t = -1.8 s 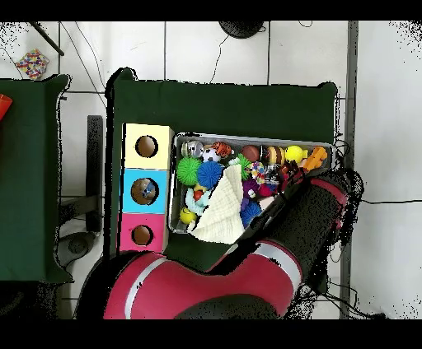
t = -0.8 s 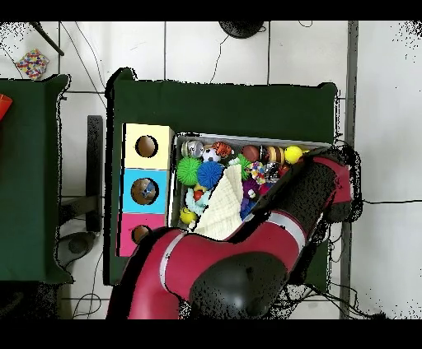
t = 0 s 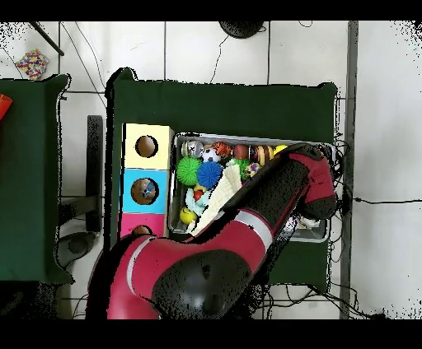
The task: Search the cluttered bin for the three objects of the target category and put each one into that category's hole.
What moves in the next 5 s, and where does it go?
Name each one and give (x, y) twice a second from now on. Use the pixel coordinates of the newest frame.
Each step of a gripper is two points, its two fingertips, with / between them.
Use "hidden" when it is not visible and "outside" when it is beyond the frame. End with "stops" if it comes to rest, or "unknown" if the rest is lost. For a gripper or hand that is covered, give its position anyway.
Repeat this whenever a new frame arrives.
gripper: (286, 163)/(293, 153) (280, 160)/(288, 151) (277, 163)/(286, 153) (272, 164)/(281, 155) (265, 164)/(274, 154) (262, 163)/(271, 154) (248, 165)/(257, 155) (243, 166)/(252, 156) (244, 181)/(253, 171) (233, 206)/(241, 196) (233, 208)/(241, 198)

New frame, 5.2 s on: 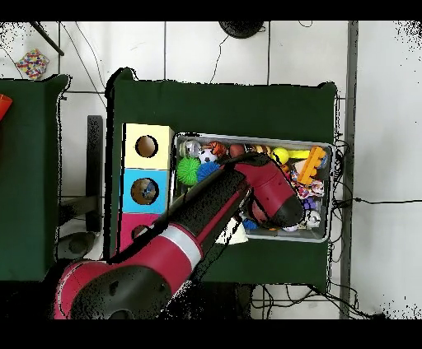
cream cloth: (222, 209) (221, 209) (220, 209) (220, 209) (221, 209) (227, 209) (241, 210) (259, 214) (278, 218) (294, 216) (297, 215)
light blue cloth: hidden (206, 203) (206, 203) (206, 203) (207, 203) (208, 203) hidden (237, 207) (249, 209) (261, 213) (262, 214)
gripper: (229, 207)/(237, 198) (229, 204)/(237, 196) (230, 202)/(236, 197) (233, 199)/(233, 199) (234, 200)/(234, 200) (241, 196)/(241, 196) (259, 199)/(259, 199) (283, 208)/(283, 208) (298, 206)/(298, 206) (308, 196)/(308, 196) (306, 194)/(306, 194)

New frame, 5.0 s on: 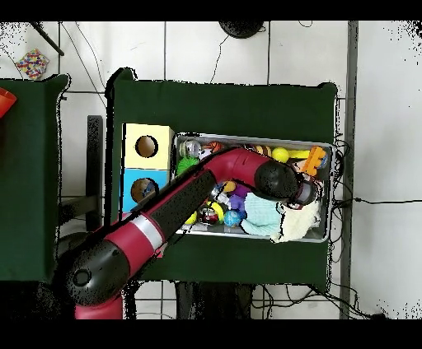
cream cloth: (297, 215) (293, 215) (290, 215) stops
gripper: (306, 194)/(306, 194) (300, 193)/(300, 193) (293, 193)/(294, 190) (294, 198)/(297, 186) (288, 192)/(293, 180) (297, 190)/(305, 179) (287, 179)/(297, 170) (268, 163)/(279, 154) (261, 161)/(272, 153) (259, 163)/(270, 155) (249, 164)/(259, 156)

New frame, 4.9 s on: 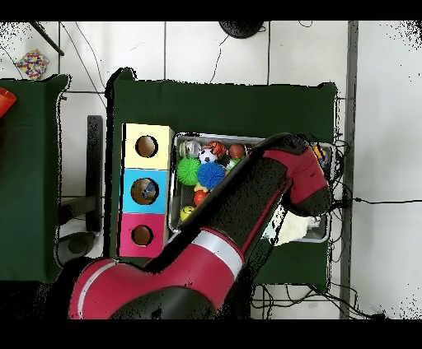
gripper: (251, 163)/(262, 155) (239, 170)/(248, 162) (239, 180)/(247, 171) (239, 187)/(247, 178) (239, 188)/(247, 179) (239, 188)/(247, 179) (239, 188)/(247, 179) (238, 188)/(246, 179) (239, 194)/(247, 185) (240, 194)/(248, 185) (234, 186)/(242, 177)

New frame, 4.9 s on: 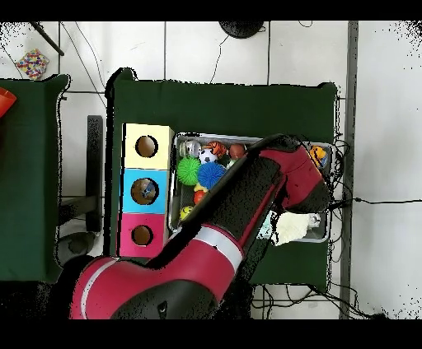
gripper: (235, 188)/(243, 178) (232, 186)/(241, 177) (227, 196)/(235, 187) (225, 200)/(232, 191) (225, 200)/(232, 191) (227, 202)/(234, 193) (227, 201)/(235, 193) (223, 199)/(230, 191) (218, 201)/(225, 192) (217, 201)/(222, 195) (219, 198)/(219, 198)

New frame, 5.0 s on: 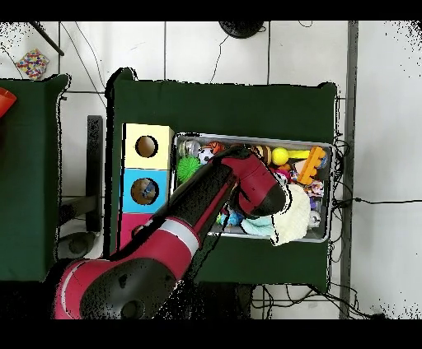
gripper: (219, 198)/(219, 198) (223, 200)/(223, 200) (237, 201)/(237, 201) (250, 205)/(250, 205) (259, 209)/(259, 209) (253, 199)/(253, 199) (248, 188)/(248, 188) (246, 187)/(246, 187) (239, 190)/(247, 181) (233, 187)/(242, 178) (227, 179)/(236, 171)

